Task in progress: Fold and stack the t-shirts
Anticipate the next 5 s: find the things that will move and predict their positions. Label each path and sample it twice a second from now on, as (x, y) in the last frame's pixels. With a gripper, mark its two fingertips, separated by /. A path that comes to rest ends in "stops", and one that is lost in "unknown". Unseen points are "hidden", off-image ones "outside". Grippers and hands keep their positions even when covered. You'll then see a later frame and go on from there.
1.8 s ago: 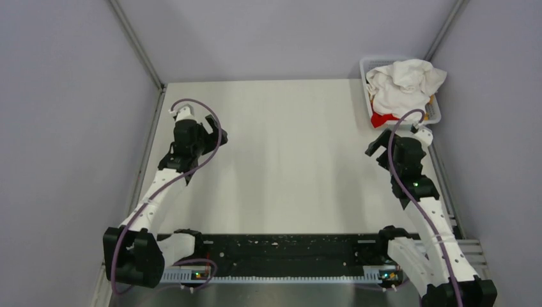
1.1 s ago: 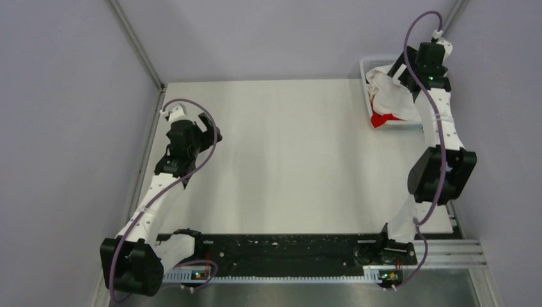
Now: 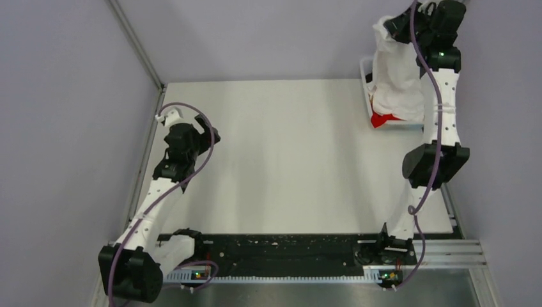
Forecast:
white t-shirt: (398, 73) (282, 76) (278, 123) (283, 140) (284, 144) (284, 144) (282, 144) (279, 143) (276, 120) (271, 93) (272, 90)
robot's left gripper: (194, 142)/(214, 129) (178, 143)/(198, 128) (171, 158)/(191, 140) (203, 163)/(220, 150) (220, 158)/(229, 152) (228, 155)/(230, 154) (226, 144)/(226, 144) (223, 131)/(223, 131) (200, 101)/(200, 101) (170, 42)/(170, 42) (181, 12)/(181, 12)
robot's right gripper: (383, 24)/(384, 24) (285, 25)/(285, 25) (305, 105)/(320, 103) (332, 138)/(356, 139) (336, 144)/(361, 145) (337, 143)/(362, 144) (327, 153)/(350, 151) (329, 164)/(336, 164) (345, 120)/(345, 120) (361, 65)/(362, 65) (360, 27)/(360, 27)

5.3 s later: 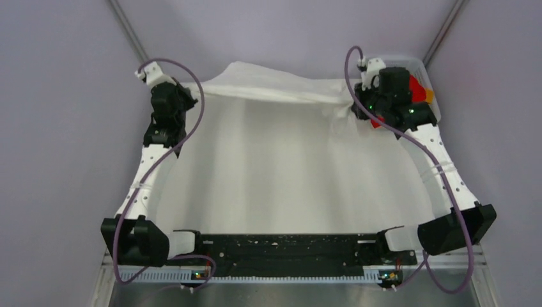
white t-shirt: (273, 89) (274, 148) (274, 148) (274, 148) (274, 148) (272, 145) (270, 143) stops
robot's left gripper: (186, 90)/(186, 90) (180, 149)/(198, 135) (206, 149)/(224, 136) (209, 158)/(227, 146) (211, 160)/(228, 148) (206, 160)/(225, 147) (202, 161)/(220, 147) (191, 166)/(210, 151) (194, 175)/(212, 160) stops
robot's right gripper: (352, 108)/(356, 107) (335, 162)/(359, 157) (333, 161)/(357, 163) (333, 180)/(354, 183) (333, 193)/(347, 194) (327, 149)/(327, 149) (303, 117)/(304, 117) (310, 122)/(329, 121) (319, 142)/(334, 141) (319, 149)/(329, 148) (319, 154)/(327, 153)

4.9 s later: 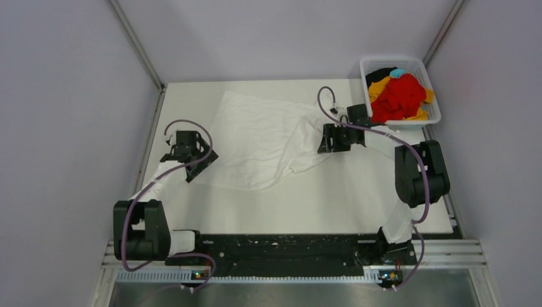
white t-shirt: (267, 141) (267, 141) (271, 142) (286, 154) (286, 154) (286, 153) (285, 146) (285, 144) (286, 140) (289, 129) (291, 119)
robot's left gripper: (196, 174)/(214, 158) (199, 174)/(216, 159) (200, 176)/(217, 161) (199, 177)/(217, 163) (184, 180)/(201, 163) (193, 187)/(203, 175) (203, 174)/(203, 174) (205, 173)/(205, 173) (206, 174)/(206, 174) (205, 172)/(205, 172) (192, 109)/(192, 109)
robot's right gripper: (318, 152)/(329, 151) (323, 157)/(323, 157) (332, 166)/(332, 166) (361, 188)/(376, 193) (322, 190)/(347, 187) (324, 181)/(348, 182) (326, 154)/(349, 159) (335, 162)/(360, 165) (335, 202)/(353, 203) (341, 198)/(341, 198) (341, 103)/(342, 103)

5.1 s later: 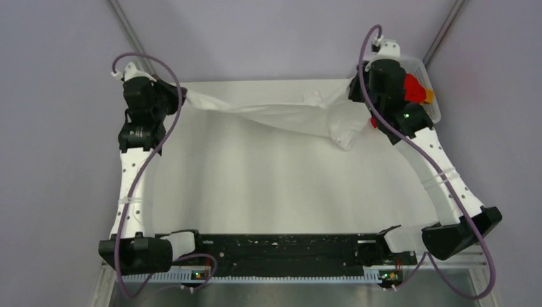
white t-shirt: (292, 116) (286, 90) (300, 146) (282, 178) (278, 183) (279, 180) (280, 177) (281, 174) (280, 167) (279, 160) (279, 157)
robot's left gripper: (183, 89)/(183, 89) (136, 45)/(136, 45) (124, 55)/(124, 55) (185, 91)/(185, 91) (209, 124)/(209, 124) (207, 108)/(220, 94) (211, 113)/(225, 98) (230, 124)/(244, 111) (225, 117)/(237, 103) (217, 115)/(229, 99) (209, 118)/(222, 103)
robot's right gripper: (353, 81)/(354, 81) (430, 16)/(430, 16) (463, 26)/(464, 26) (360, 75)/(360, 75) (332, 113)/(332, 113) (321, 96)/(336, 99) (320, 107)/(340, 112) (316, 116)/(335, 122) (316, 105)/(333, 112) (315, 88)/(331, 96) (317, 88)/(335, 94)

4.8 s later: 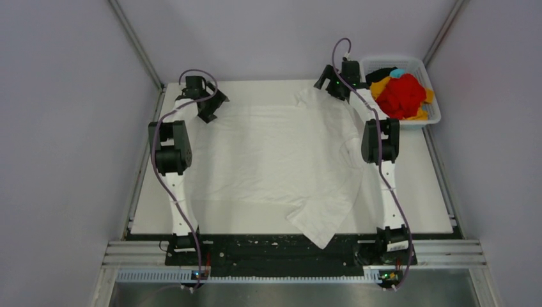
robot's left gripper: (215, 117)/(227, 101) (188, 136)/(204, 118) (179, 205)/(195, 185) (187, 204)/(196, 188) (187, 198)/(192, 189) (192, 184)/(192, 184) (196, 186)/(196, 186) (195, 187)/(195, 187) (195, 189)/(195, 189) (192, 196)/(192, 196) (189, 203)/(189, 203)
robot's right gripper: (315, 87)/(331, 95) (328, 92)/(350, 96) (344, 131)/(367, 140) (344, 138)/(368, 146) (345, 141)/(369, 148) (345, 146)/(370, 152) (317, 184)/(339, 180) (313, 236)/(324, 225) (315, 237)/(324, 230) (325, 236)/(325, 236) (329, 239)/(329, 239)

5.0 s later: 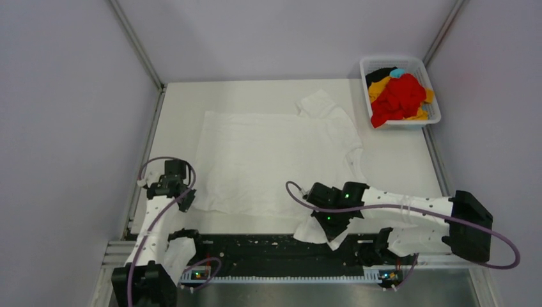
white t-shirt: (282, 167) (282, 159) (283, 152) stops
robot's left gripper: (188, 203)/(188, 203) (194, 176)/(194, 176) (194, 160)/(194, 160) (195, 156)/(195, 155) (189, 154)/(202, 135) (201, 168)/(215, 150) (197, 169)/(211, 150) (198, 169)/(213, 151) (206, 165)/(220, 148) (204, 163)/(219, 146) (216, 165)/(230, 149)
robot's right gripper: (329, 238)/(329, 238) (332, 191)/(332, 191) (335, 163)/(336, 163) (334, 147)/(334, 147) (322, 135)/(345, 134) (305, 160)/(325, 161) (299, 155)/(319, 157) (295, 129)/(315, 131) (294, 154)/(315, 155) (285, 141)/(306, 142) (306, 168)/(328, 169)

